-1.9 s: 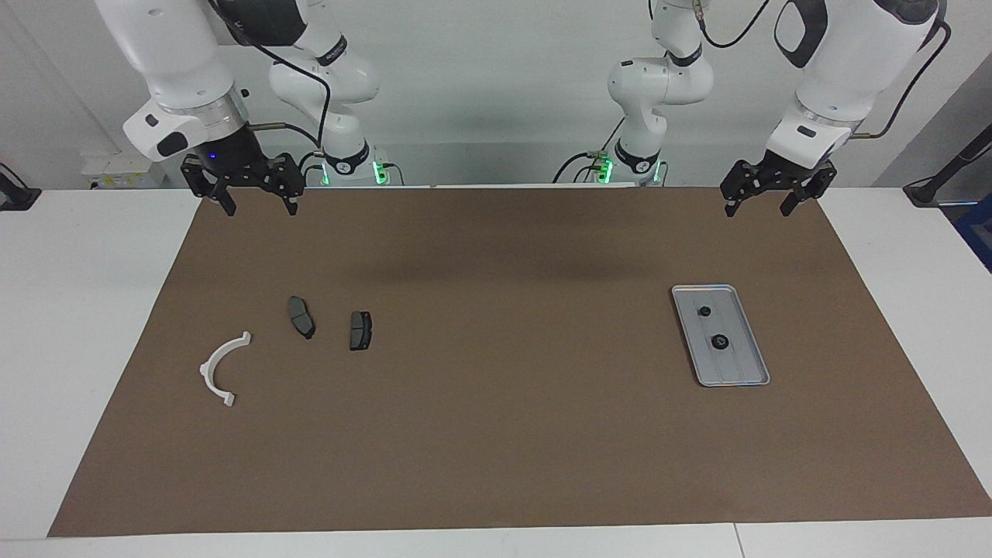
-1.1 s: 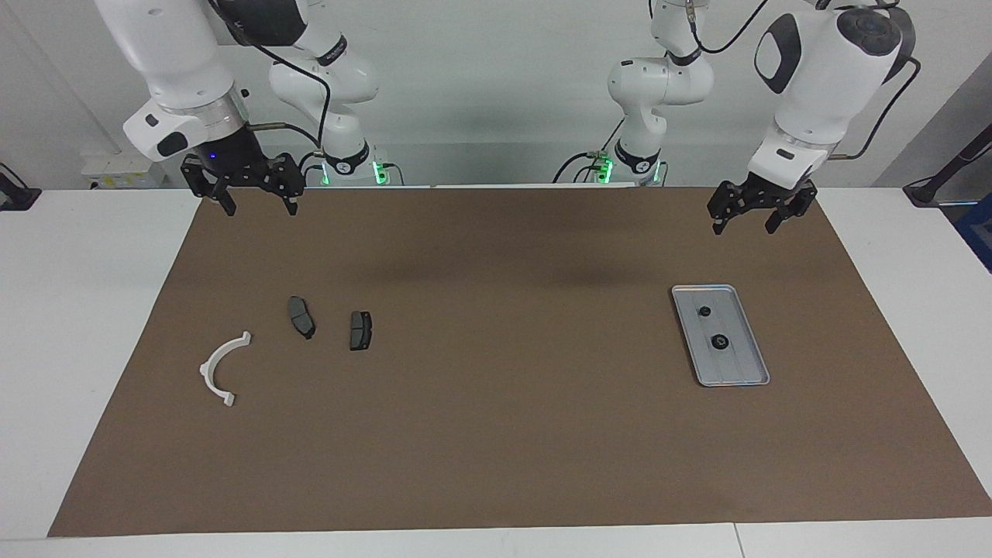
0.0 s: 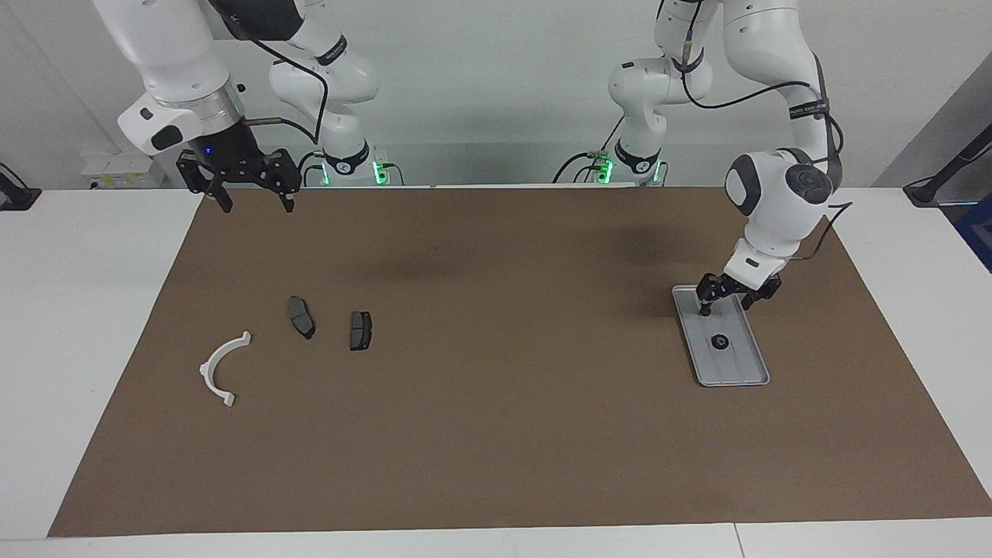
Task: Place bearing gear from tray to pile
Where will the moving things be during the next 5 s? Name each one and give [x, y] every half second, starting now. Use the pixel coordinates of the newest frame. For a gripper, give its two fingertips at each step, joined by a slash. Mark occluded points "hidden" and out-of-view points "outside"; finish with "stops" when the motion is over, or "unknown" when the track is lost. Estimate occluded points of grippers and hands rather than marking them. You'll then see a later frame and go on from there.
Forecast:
small black bearing gear: [704, 312] [704, 312] [704, 312] [704, 312] [697, 304] [553, 287] [531, 308] [531, 325] stops
robot's left gripper: [707, 309]/[744, 307] [698, 316]/[730, 315] [688, 313]/[720, 312] [697, 314]/[706, 314] [694, 306]/[704, 305] [538, 283]/[549, 280] [524, 328]/[533, 325] [525, 329]/[535, 326] [596, 304]/[640, 294] [754, 299]/[802, 295] [749, 331]/[791, 328]
robot's right gripper: [231, 208]/[288, 208] [229, 207]/[286, 207] [251, 246]/[304, 246] [285, 297]/[331, 299] [297, 309]/[343, 312] [297, 309]/[343, 312] [296, 309]/[342, 312] [296, 309]/[342, 312] [355, 295]/[397, 305] [459, 276]/[499, 291] [510, 299]/[546, 318]

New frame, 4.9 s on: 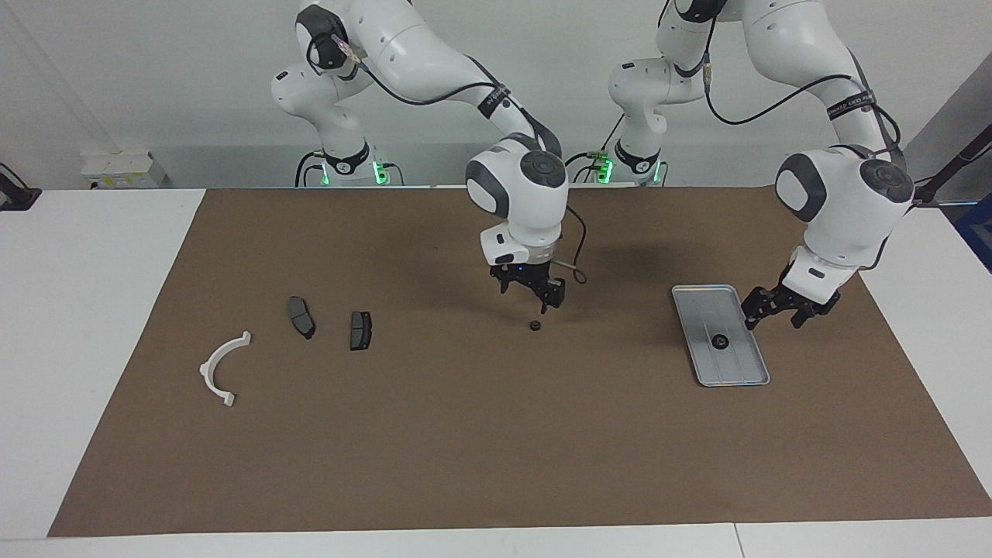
small black bearing gear: [535, 325] [535, 325] [535, 325] [535, 326] [524, 330] [452, 326] [320, 336] [270, 379] [274, 394] [276, 405] [276, 406]
larger black bearing gear: [719, 341] [719, 341] [719, 341] [719, 341] [719, 341] [721, 335] [640, 309] [517, 296] [512, 307] [513, 315] [515, 316]
robot's left gripper: [752, 326]/[795, 324] [729, 347]/[768, 345] [709, 348]/[747, 347] [706, 345]/[743, 344] [706, 344]/[738, 343] [714, 346]/[729, 345] [652, 309]/[669, 305] [507, 299]/[522, 294] [511, 323]/[524, 318] stops
robot's right gripper: [505, 293]/[542, 311] [519, 313]/[553, 332] [520, 321]/[548, 336] [529, 329]/[545, 337] [530, 331]/[539, 336] [453, 323]/[464, 328] [298, 333]/[311, 333] [267, 383]/[279, 382] [270, 412]/[282, 410] [262, 413]/[285, 410] [253, 380]/[303, 372]

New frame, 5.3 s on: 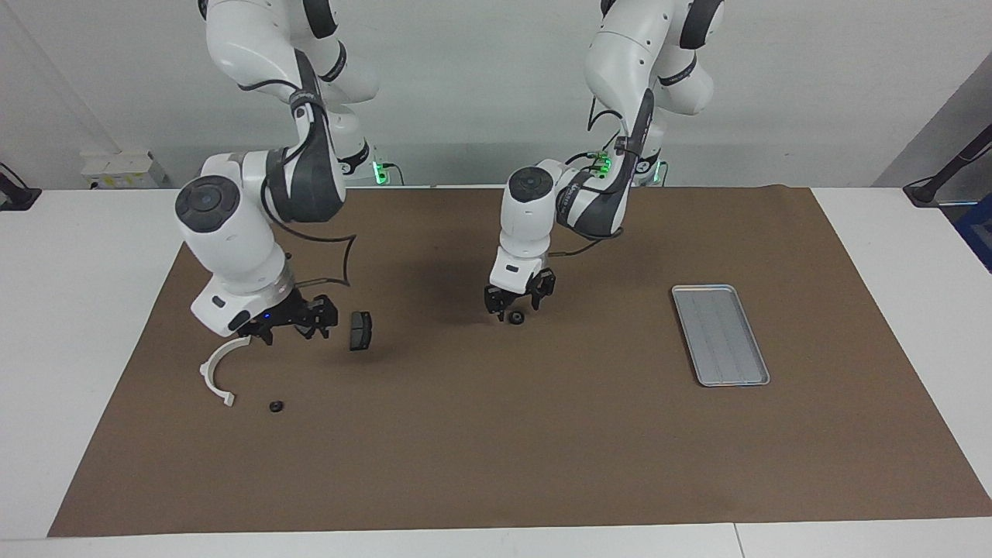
larger black bearing gear: [516, 316] [516, 316] [516, 316] [516, 316] [516, 316] [516, 316] [520, 321] [491, 331] [369, 361] [322, 391] [321, 392]
robot's left gripper: [500, 320]/[530, 310] [551, 241]/[598, 231] [756, 247]/[807, 239] [754, 254]/[804, 248] [747, 243]/[796, 237] [732, 239]/[783, 236] [725, 230]/[776, 226] [727, 225]/[777, 222] stops
robot's right gripper: [272, 340]/[324, 334] [386, 284]/[432, 296] [485, 277]/[523, 296] [513, 305]/[547, 324] [507, 316]/[540, 335] [508, 320]/[536, 336] [512, 324]/[526, 332] [471, 331]/[487, 340] [345, 364]/[365, 367] [310, 396]/[329, 397] [308, 396]/[333, 397]

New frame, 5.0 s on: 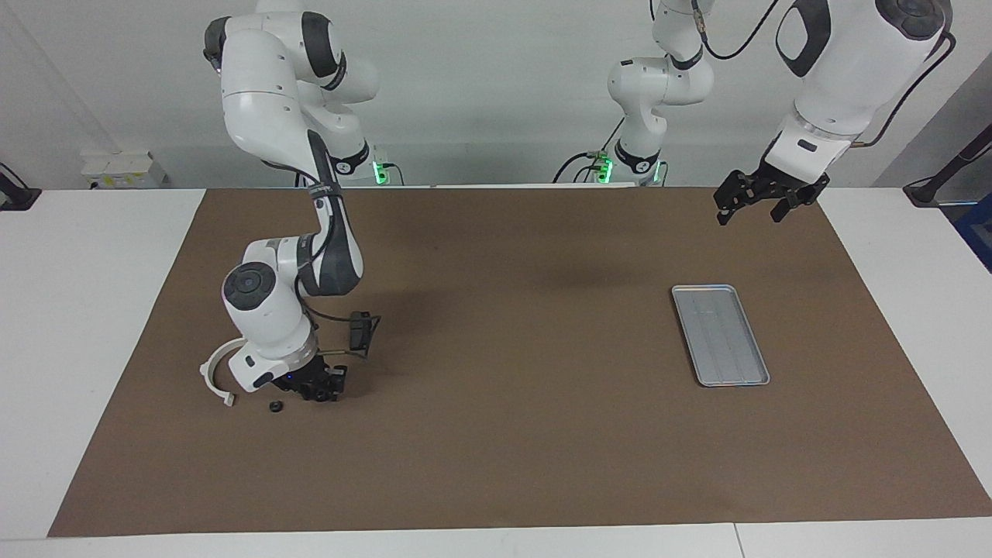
robot's right gripper: [308, 397]/[333, 397] [290, 381]/[336, 383] [278, 358]/[327, 360] [262, 352]/[312, 355] [241, 235]/[295, 239] [244, 167]/[300, 170] [239, 187]/[296, 190] [239, 187]/[296, 190] [238, 187]/[294, 190] [237, 183]/[293, 186] [222, 179]/[278, 183]

